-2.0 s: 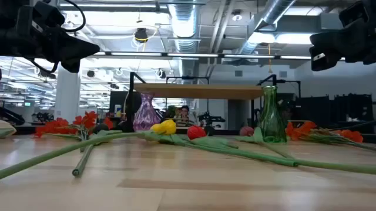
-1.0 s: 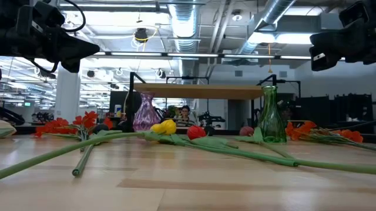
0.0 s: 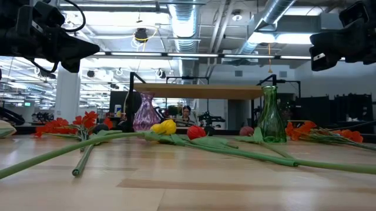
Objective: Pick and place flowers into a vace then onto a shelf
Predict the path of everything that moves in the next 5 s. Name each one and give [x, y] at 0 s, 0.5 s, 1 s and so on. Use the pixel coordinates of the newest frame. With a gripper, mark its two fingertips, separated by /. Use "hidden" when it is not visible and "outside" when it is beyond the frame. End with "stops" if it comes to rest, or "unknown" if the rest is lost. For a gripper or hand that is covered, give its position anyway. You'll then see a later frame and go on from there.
robot's left gripper: [98, 51]/[98, 51] [98, 51]/[98, 51] [98, 51]/[98, 51] [98, 51]/[98, 51] [98, 51]/[98, 51] [98, 51]/[98, 51] [98, 51]/[98, 51] [98, 51]/[98, 51] [98, 51]/[98, 51] [93, 7]/[93, 7] outside
robot's right gripper: [311, 40]/[311, 40] [311, 40]/[311, 40] [311, 40]/[311, 40] [311, 40]/[311, 40] [311, 40]/[311, 40] [311, 40]/[311, 40] [311, 40]/[311, 40] [311, 40]/[311, 40] [311, 40]/[311, 40] [309, 40]/[309, 40] outside

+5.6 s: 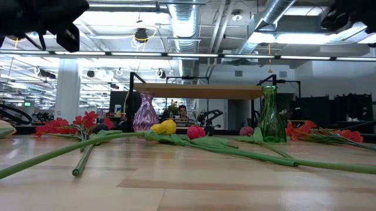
dusty pink flower with green stem: [263, 142] [263, 142] [263, 142] [263, 142] [263, 142] [262, 142] [260, 142] [253, 142] stops
yellow flower with green stem: [214, 148] [214, 148] [214, 148] [214, 148] [214, 148] [214, 148] [212, 149] [204, 149] stops
robot's left gripper: [88, 3]/[88, 3] [89, 0]/[89, 0] [89, 1]/[89, 1] outside outside outside outside stops
robot's right gripper: outside outside/[306, 1] [285, 15]/[281, 20] [283, 57]/[280, 62] [286, 91]/[284, 96] [270, 120]/[272, 124] [254, 138]/[257, 142] [252, 140]/[256, 144] [253, 142]/[258, 146] [253, 139]/[258, 142] [259, 109]/[264, 112]

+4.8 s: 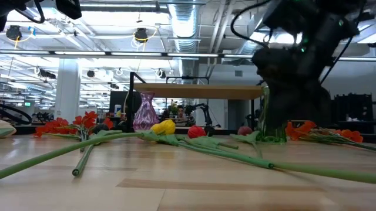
robot's right gripper: [266, 123]/[271, 126] [255, 105]/[259, 108] [235, 93]/[239, 98] [250, 122]/[256, 125] [253, 140]/[259, 143] [247, 134]/[253, 137] [222, 106]/[224, 111] outside outside outside/[179, 3] [198, 55]/[214, 70]

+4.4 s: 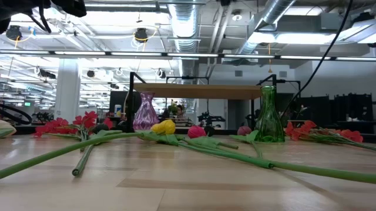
red flower with long green stem: [254, 158] [254, 158] [254, 158] [254, 158] [254, 158] [254, 158] [254, 158] [260, 151] [261, 137] [257, 114] [243, 69]
robot's right gripper: outside [191, 42]/[206, 60] [197, 87]/[214, 98] [196, 122]/[216, 129] [194, 138]/[215, 143] [196, 139]/[216, 144] [205, 142]/[215, 144] [209, 143]/[212, 144] [208, 131]/[208, 131] [209, 77]/[209, 77] [223, 12]/[223, 12]

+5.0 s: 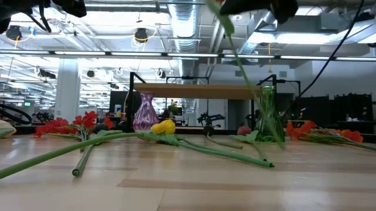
red flower with long green stem: [243, 69] [254, 32] [257, 30] [261, 28] [264, 27] [262, 34] [260, 40] [261, 43] [262, 43] [264, 44] [264, 47]
robot's right gripper: [223, 12]/[223, 12] outside outside outside outside outside [258, 6]/[258, 6] [259, 6]/[259, 6] [263, 4]/[263, 4] [260, 4]/[260, 4] [261, 13]/[261, 13]

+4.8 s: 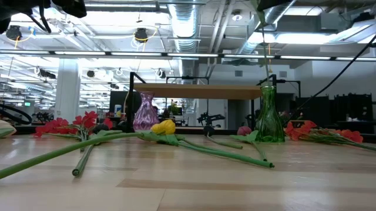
red flower with long green stem: [264, 45] [263, 52] [263, 59] [264, 68] [265, 78] [265, 82] stops
robot's right gripper: [260, 9]/[260, 9] [255, 17]/[255, 17] [254, 22]/[254, 22] [255, 28]/[259, 30] [268, 32]/[270, 39] [272, 28]/[277, 37] [270, 104]/[280, 107] [245, 112]/[254, 115] [245, 117]/[255, 120] [249, 135]/[259, 136] [249, 144]/[259, 144]

